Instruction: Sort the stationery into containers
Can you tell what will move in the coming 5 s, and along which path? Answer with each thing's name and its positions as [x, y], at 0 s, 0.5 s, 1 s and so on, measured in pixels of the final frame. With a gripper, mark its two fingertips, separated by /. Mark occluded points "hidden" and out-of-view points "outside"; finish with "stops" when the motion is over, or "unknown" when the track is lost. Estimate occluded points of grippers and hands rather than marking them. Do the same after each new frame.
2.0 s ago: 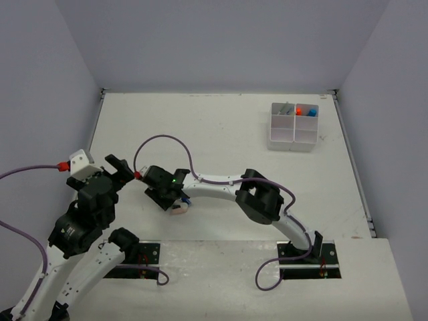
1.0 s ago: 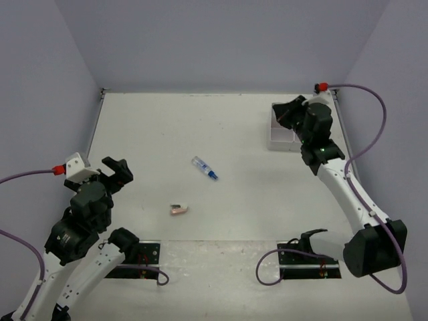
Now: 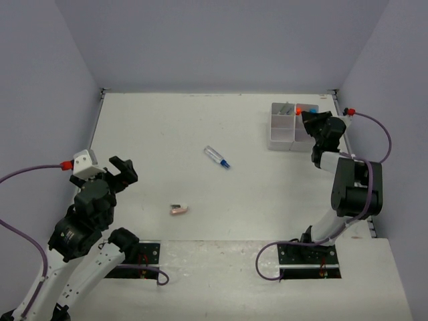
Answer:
clear spray bottle with blue cap: [217, 157] [217, 157] [213, 160] [209, 165] [202, 170] [197, 175] [191, 181] [189, 184] [195, 181] [207, 176] [210, 174]
robot's left gripper: [104, 171]/[129, 160] [106, 170]/[131, 160] [107, 169]/[132, 160] [108, 169]/[133, 160] [108, 169]/[133, 160] [141, 167]/[165, 159] [179, 182]/[198, 170] [186, 186]/[191, 182] [194, 180]/[199, 175] [211, 176]/[215, 170] [211, 174]/[214, 168]
robot's right gripper: [303, 113]/[303, 113] [298, 113]/[299, 115] [300, 114]/[303, 119] [301, 114]/[305, 122] [300, 117]/[305, 126] [255, 126]/[266, 129] [258, 159]/[273, 162] [257, 164]/[270, 165] [224, 194]/[234, 190] [211, 177]/[218, 175] [208, 176]/[216, 174]

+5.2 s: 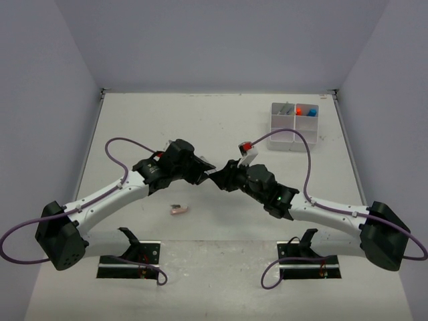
clear spray bottle with blue cap: [209, 174] [239, 163] [267, 148] [283, 131] [286, 131] [284, 133] stops
pink mini stapler: [179, 209] [179, 209] [179, 209] [179, 209] [179, 209] [179, 209] [179, 209] [179, 209] [179, 209] [180, 207] [191, 196]
robot's left gripper: [210, 174]/[214, 168] [207, 179]/[217, 160] [182, 165]/[199, 147] [161, 177]/[182, 167] [157, 182]/[180, 174] [156, 184]/[179, 177] [151, 207]/[173, 196] [158, 214]/[180, 205] [168, 211]/[188, 205] [174, 207]/[189, 203] [191, 190]/[203, 180]
robot's right gripper: [210, 175]/[215, 174] [223, 172]/[227, 171] [269, 148]/[274, 149] [285, 129]/[290, 131] [287, 123]/[291, 124] [284, 127]/[290, 128] [272, 121]/[287, 123] [236, 164]/[252, 161] [234, 164]/[250, 161] [223, 185]/[234, 181] [203, 197]/[210, 191]

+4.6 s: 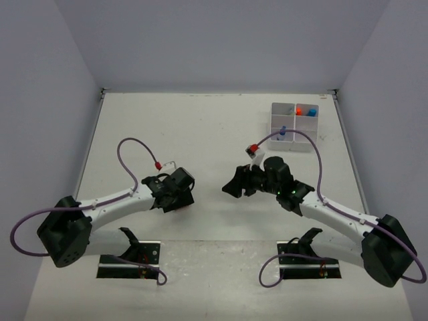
pink mini stapler: [180, 207] [193, 194] [203, 184] [208, 181] [221, 173] hidden hidden hidden hidden hidden [302, 142]
robot's left gripper: [175, 206]/[190, 201] [192, 190]/[204, 180] [197, 185]/[209, 175] [204, 183]/[215, 173] [204, 178]/[221, 164] [168, 157]/[188, 142] [137, 172]/[161, 166] [134, 177]/[159, 171] [133, 177]/[158, 171] [134, 175]/[160, 170] [119, 172]/[146, 164]
robot's right gripper: [223, 189]/[232, 184] [202, 195]/[209, 189] [200, 183]/[210, 180] [206, 179]/[210, 178] [215, 173]/[219, 172] [293, 139]/[296, 143] [314, 132]/[316, 137] [310, 131]/[313, 136] [307, 125]/[315, 140] [284, 119]/[309, 129] [297, 162]/[323, 165]

